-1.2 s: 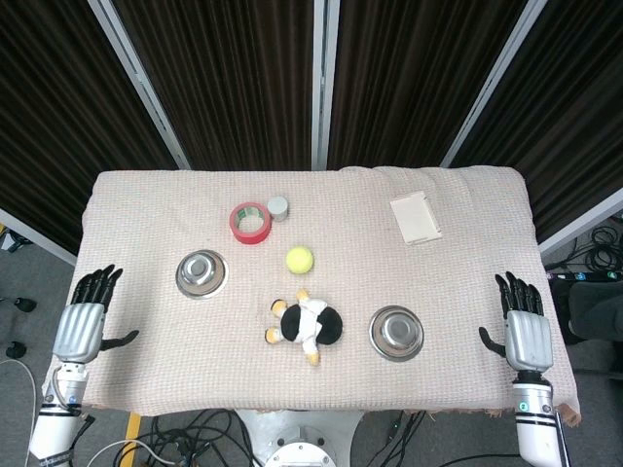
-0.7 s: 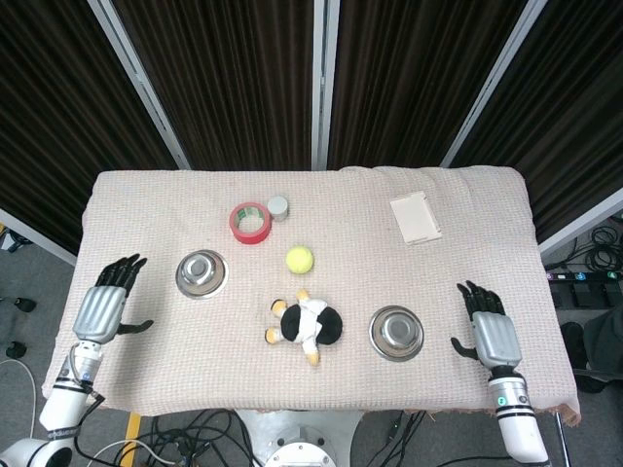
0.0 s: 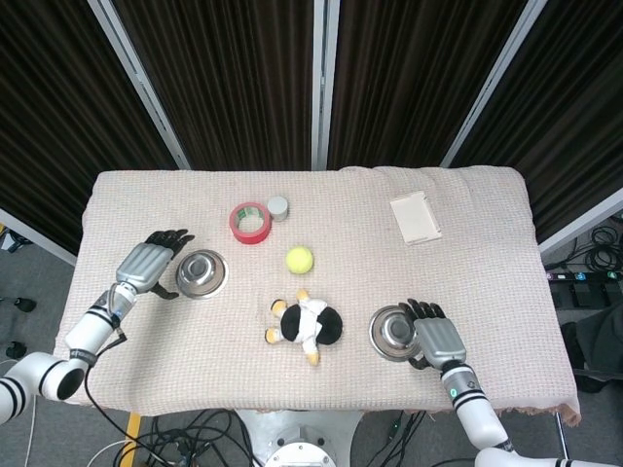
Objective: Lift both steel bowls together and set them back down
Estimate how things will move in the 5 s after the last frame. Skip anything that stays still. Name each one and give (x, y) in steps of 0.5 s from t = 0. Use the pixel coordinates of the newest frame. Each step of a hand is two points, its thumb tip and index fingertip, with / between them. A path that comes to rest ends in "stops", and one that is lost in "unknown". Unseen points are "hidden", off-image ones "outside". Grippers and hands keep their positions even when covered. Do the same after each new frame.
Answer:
steel bowl: (201, 273) (201, 273) (201, 273) (202, 273) (203, 271) (228, 253) (259, 249) (274, 244) (274, 241) (267, 239) (219, 244)
steel bowl: (396, 333) (396, 333) (396, 333) (395, 328) (394, 321) (399, 281) (361, 253) (317, 240) (301, 238) (303, 240) (377, 267)
left hand: (178, 295)/(195, 236) (187, 294)/(210, 241) (191, 298)/(214, 250) (193, 297)/(213, 252) (196, 294)/(213, 250) (228, 282)/(231, 227) (265, 282)/(266, 218) (282, 278)/(282, 210) (282, 275)/(281, 206) (275, 273)/(275, 206) (222, 274)/(219, 216)
right hand: (410, 360)/(399, 304) (402, 359)/(393, 304) (398, 357)/(389, 304) (397, 350)/(389, 302) (397, 340)/(391, 299) (396, 308)/(407, 256) (354, 285)/(369, 223) (306, 274)/(319, 206) (289, 272)/(300, 203) (292, 275)/(301, 206) (372, 299)/(382, 237)

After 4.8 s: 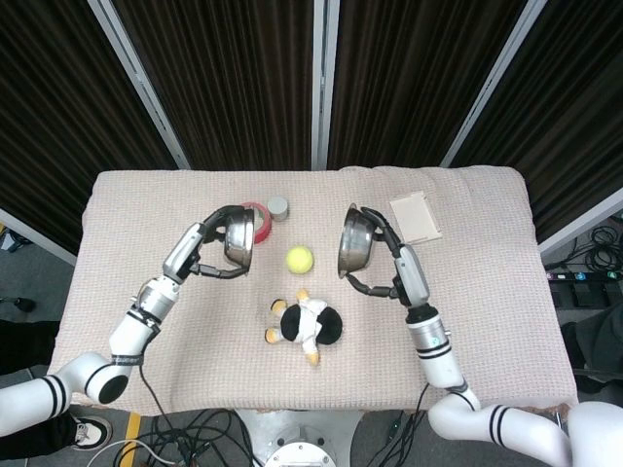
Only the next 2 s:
steel bowl: (239, 239) (189, 251) (201, 256) (204, 268) (204, 267)
steel bowl: (355, 241) (410, 306) (406, 327) (403, 329) (398, 327)
left hand: (245, 270)/(242, 208) (188, 279)/(183, 227) (193, 277)/(207, 233) (196, 287)/(214, 240) (192, 278)/(206, 222)
right hand: (348, 275)/(361, 209) (410, 334)/(414, 279) (408, 351)/(409, 303) (405, 351)/(403, 304) (410, 347)/(410, 283)

